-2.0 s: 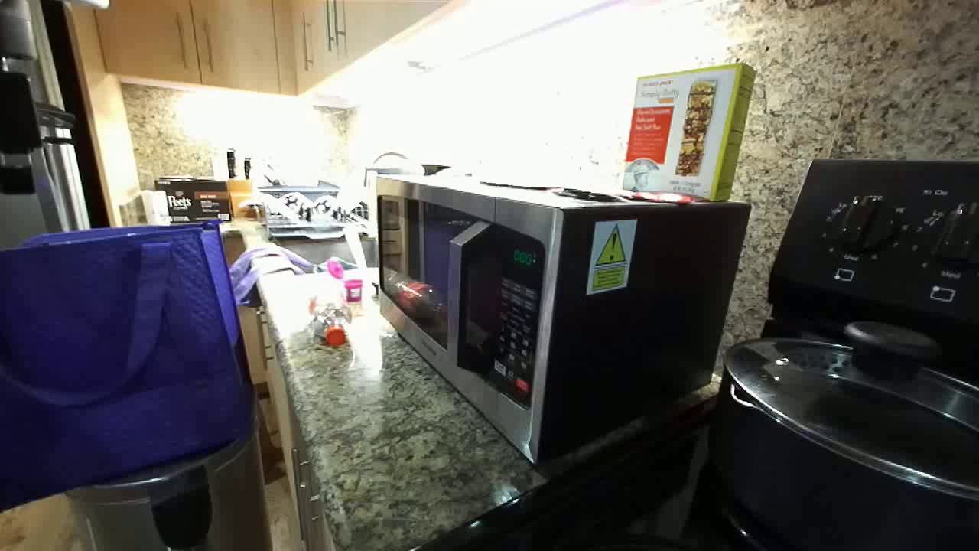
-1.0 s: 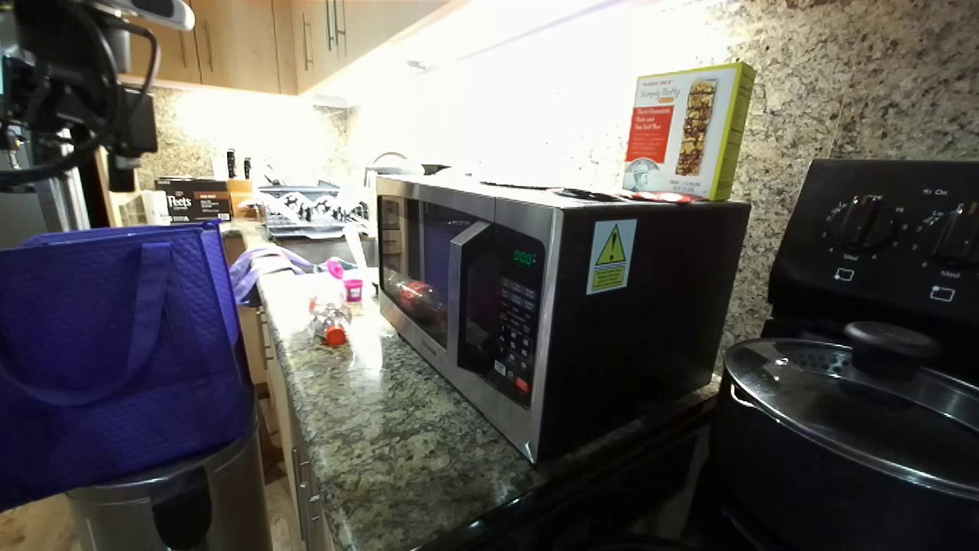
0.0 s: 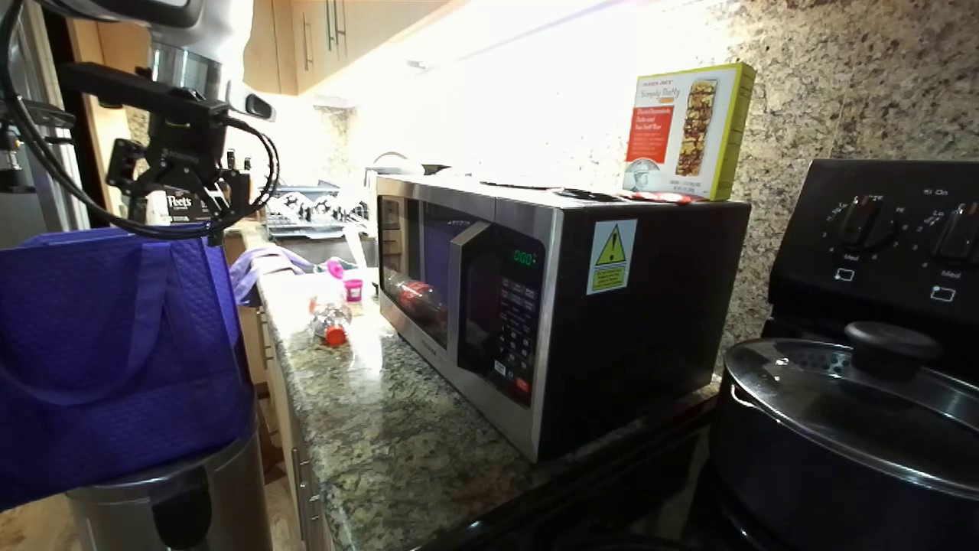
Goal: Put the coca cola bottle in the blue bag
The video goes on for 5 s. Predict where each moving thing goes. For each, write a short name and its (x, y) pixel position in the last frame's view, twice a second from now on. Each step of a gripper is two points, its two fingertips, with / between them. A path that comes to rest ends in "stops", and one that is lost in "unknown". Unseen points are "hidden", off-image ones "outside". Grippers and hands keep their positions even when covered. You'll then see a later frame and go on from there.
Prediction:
coca cola bottle: (327, 318) (327, 318) (327, 318) (327, 318) (327, 318) (328, 318) (330, 316) (333, 315) (333, 312) (327, 307) (292, 301)
gripper: (211, 246)/(139, 229) (254, 254)/(178, 243) (309, 270)/(243, 262) (327, 292)/(268, 284) (325, 309)/(268, 300) (333, 315)/(278, 308) (341, 327)/(288, 322) (339, 341)/(288, 338) (326, 338)/(293, 338) (317, 334)/(297, 334) (275, 304)/(253, 303)

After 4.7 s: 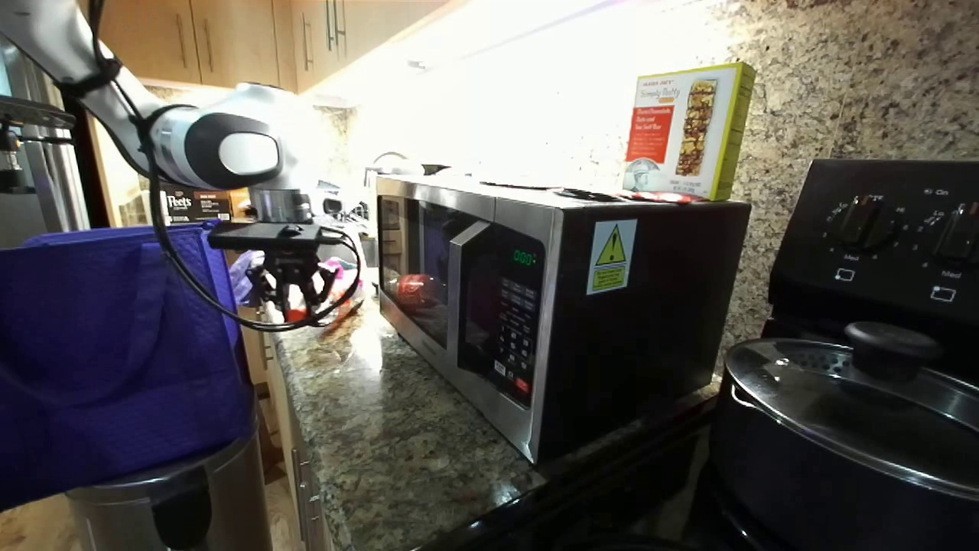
coca cola bottle: (323, 305) (265, 297) (245, 290) (226, 270) (207, 226) (189, 182) (155, 154) (100, 150) (80, 169) (113, 222) (135, 254)
gripper: (310, 324)/(290, 324) (235, 278)/(212, 278) (216, 266)/(192, 266) (209, 208)/(185, 213) (169, 124)/(145, 134) (142, 95)/(118, 107) (122, 84)/(97, 94) (47, 63)/(16, 66) (61, 109)/(31, 107) (111, 166)/(84, 162) (147, 223)/(123, 219)

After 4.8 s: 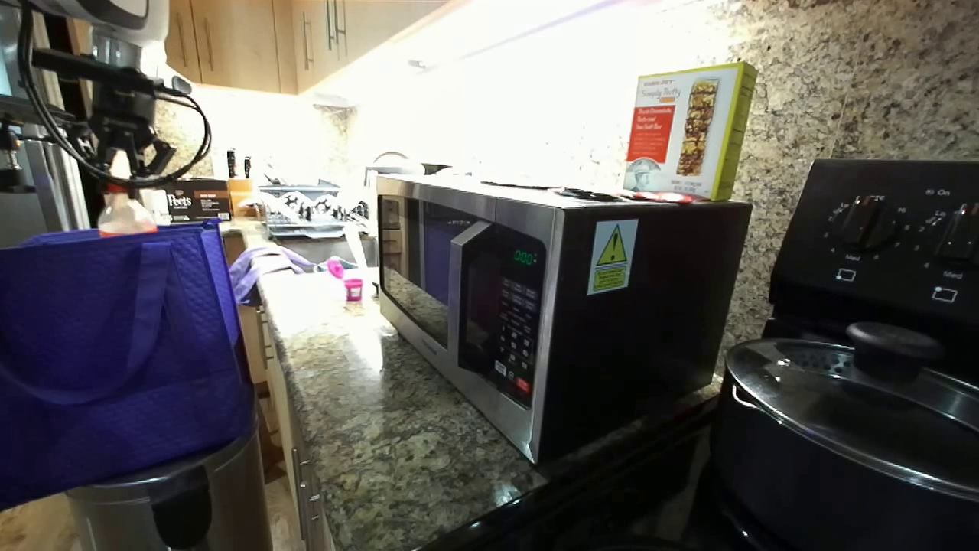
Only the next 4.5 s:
gripper: (132, 198)/(107, 194) (157, 254)/(134, 250) (159, 276)/(136, 272) (173, 272)/(126, 265) (176, 244)/(117, 238) (149, 198)/(86, 195) (89, 146)/(18, 139) (15, 66)/outside (66, 6)/(33, 14) (119, 16)/(88, 12)

